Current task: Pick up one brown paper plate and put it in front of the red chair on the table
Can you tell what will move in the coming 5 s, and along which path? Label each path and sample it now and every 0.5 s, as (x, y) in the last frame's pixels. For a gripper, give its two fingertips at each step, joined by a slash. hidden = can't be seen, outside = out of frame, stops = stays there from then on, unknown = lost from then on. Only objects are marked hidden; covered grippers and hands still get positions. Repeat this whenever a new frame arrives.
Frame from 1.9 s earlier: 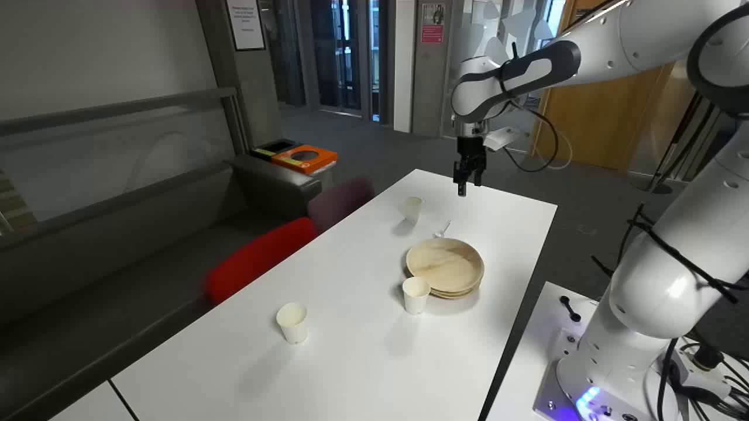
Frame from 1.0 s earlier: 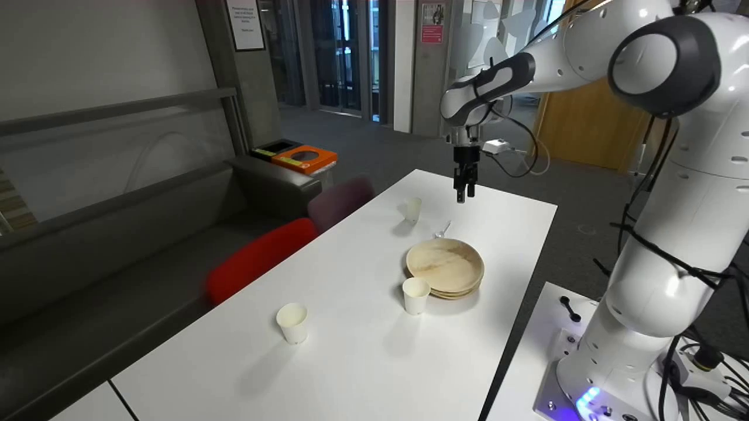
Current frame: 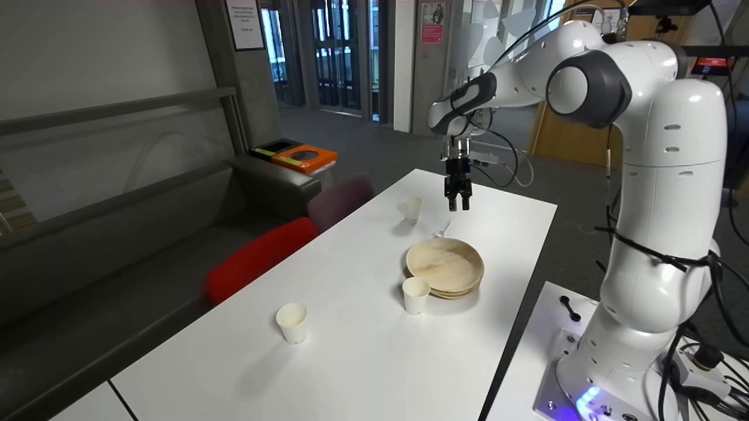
gripper: (467, 211)/(455, 212) (462, 225)/(448, 228) (459, 233)/(446, 234) (457, 234)/(445, 233) (457, 234)/(445, 233) (457, 237)/(445, 237) (457, 239)/(445, 239) (458, 238)/(449, 238) stops

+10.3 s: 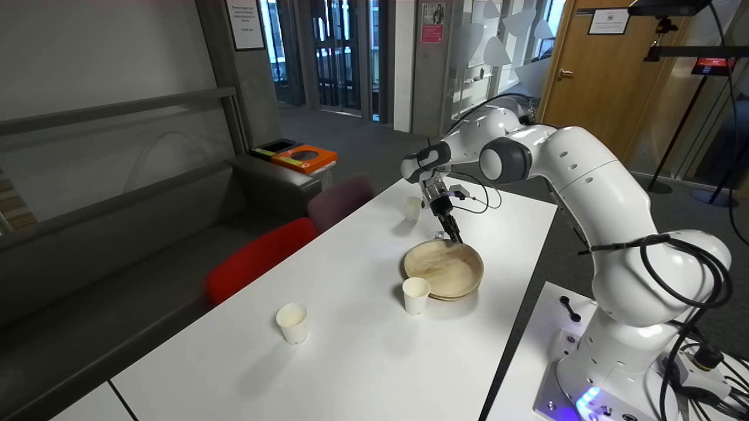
brown paper plate: (444, 269) (441, 271) (441, 271) (440, 270) (439, 265) (437, 246) (425, 227) (393, 213) (358, 220) (337, 241) (331, 254)
gripper: (462, 245)/(458, 244) (461, 246)/(460, 246) (461, 247)/(460, 247) (461, 247)/(460, 247) (459, 239)/(459, 238) (458, 216)/(458, 216) (451, 201)/(450, 200) (426, 188)/(426, 188) (391, 196)/(390, 196) (371, 223)/(370, 222) (367, 239)/(367, 239)

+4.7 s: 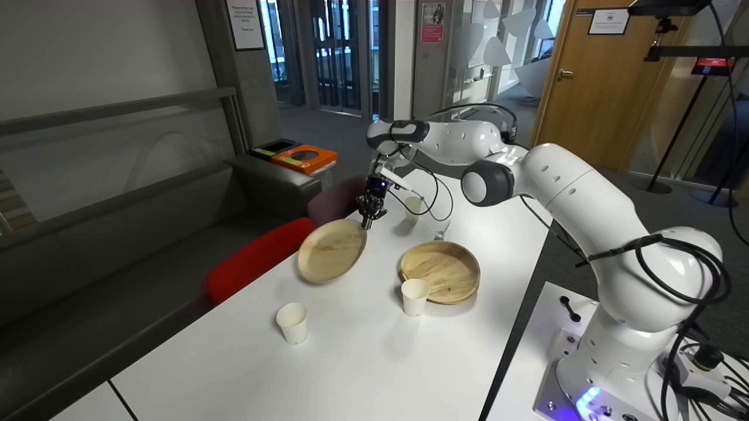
brown paper plate: (331, 251) (331, 257) (330, 263) (330, 268) (328, 271) (327, 273) stops
gripper: (367, 231)/(366, 231) (369, 245)/(368, 244) (369, 251)/(368, 251) (365, 252)/(364, 252) (359, 255)/(358, 255) (364, 264)/(363, 264) (364, 266)/(363, 266) (368, 265)/(356, 263) (373, 262)/(350, 259) (387, 235)/(366, 237) (404, 202)/(387, 208)

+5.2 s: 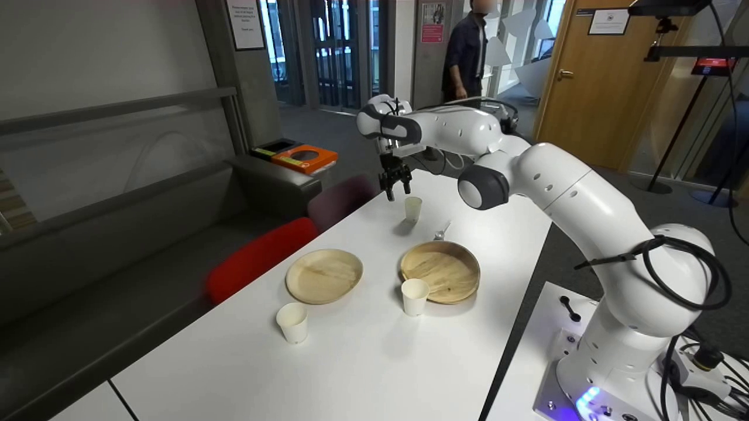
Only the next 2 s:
gripper: (409, 194)/(394, 201) (418, 185)/(408, 193) (417, 188)/(408, 197) (408, 186)/(406, 195) (399, 181)/(401, 191)

